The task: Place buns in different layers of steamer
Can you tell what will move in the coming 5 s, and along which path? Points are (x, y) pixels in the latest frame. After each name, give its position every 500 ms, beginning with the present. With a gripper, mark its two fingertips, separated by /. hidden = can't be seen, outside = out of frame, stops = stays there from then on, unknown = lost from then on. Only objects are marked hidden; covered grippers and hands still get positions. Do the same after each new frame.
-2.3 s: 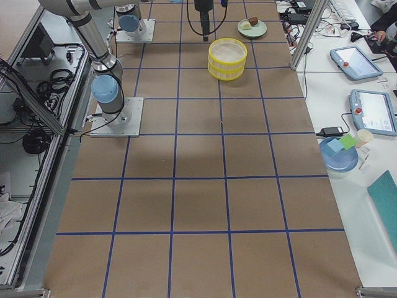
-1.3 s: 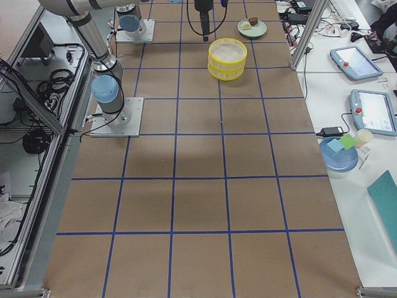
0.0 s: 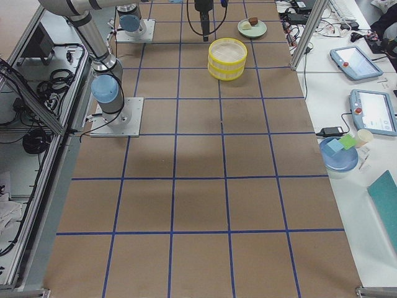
pale cream bun: (246, 25) (246, 25) (246, 25) (246, 25) (246, 25) (246, 25) (246, 25) (246, 22) (246, 14) hidden hidden
robot's left gripper: outside outside outside/(238, 4) (243, 8)/(245, 15) (246, 16)/(248, 23) (246, 23)/(248, 29) (246, 28)/(247, 32) (247, 25)/(247, 27) (245, 17)/(245, 18) (243, 11)/(243, 11) (242, 14)/(243, 15)
robot's right gripper: (205, 31)/(206, 42) (205, 31)/(206, 42) (205, 31)/(207, 42) (207, 33)/(208, 43) (219, 41)/(220, 51) (229, 50)/(230, 60) (227, 58)/(227, 68) (227, 62)/(226, 71) (227, 66)/(227, 67) (227, 59)/(227, 60) (224, 59)/(224, 60)

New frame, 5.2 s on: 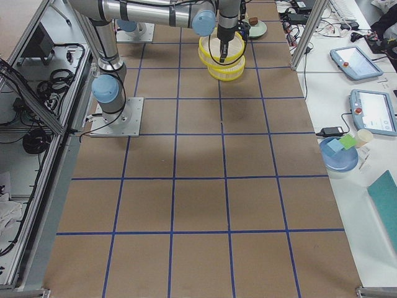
yellow upper steamer layer: (219, 49) (213, 52) (212, 53) (212, 53) (212, 53) (215, 52) (221, 51) (228, 50) (229, 52) stops
robot's left gripper: (242, 22)/(242, 23) (238, 39)/(238, 39) (227, 53)/(226, 54) (225, 50)/(224, 55) (226, 47)/(225, 52) (231, 38)/(230, 45) (238, 17)/(239, 23) (240, 5)/(240, 13) (244, 7)/(245, 16) (248, 10)/(248, 19) (252, 12)/(252, 21)

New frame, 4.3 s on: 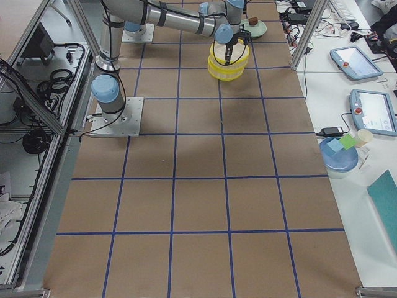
brown bun: (253, 21) (253, 21) (253, 21) (253, 20) (254, 18) (254, 16) (254, 14) (253, 12) (251, 11) (248, 13) (241, 21)
robot's left gripper: (246, 9)/(246, 18) (250, 11)/(250, 20) (252, 13)/(253, 22) (254, 17)/(254, 25) (253, 20)/(254, 27) (254, 21)/(254, 23) (255, 15)/(255, 16) (253, 14)/(253, 15) (252, 14)/(252, 15) (250, 14)/(250, 15) (243, 14)/(244, 15)
robot's right gripper: (227, 66)/(227, 67) (226, 66)/(226, 67) (226, 66)/(226, 66) (225, 66)/(225, 67) (226, 62)/(224, 69) (225, 65)/(224, 67) (223, 63)/(223, 64) (222, 63)/(222, 64) (221, 63)/(221, 66) (221, 52)/(220, 61) (214, 37)/(211, 48)

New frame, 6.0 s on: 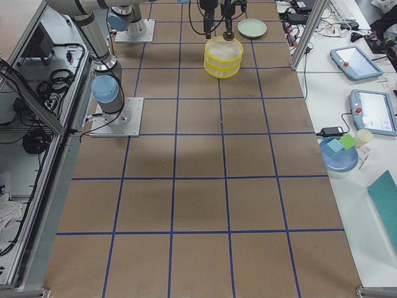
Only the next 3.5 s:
brown bun: (228, 36) (226, 43) (226, 48) stops
robot's left gripper: (230, 37)/(230, 38) (227, 40)/(227, 42) (225, 35)/(225, 42) (226, 28)/(227, 36) (224, 9)/(226, 16) outside outside outside

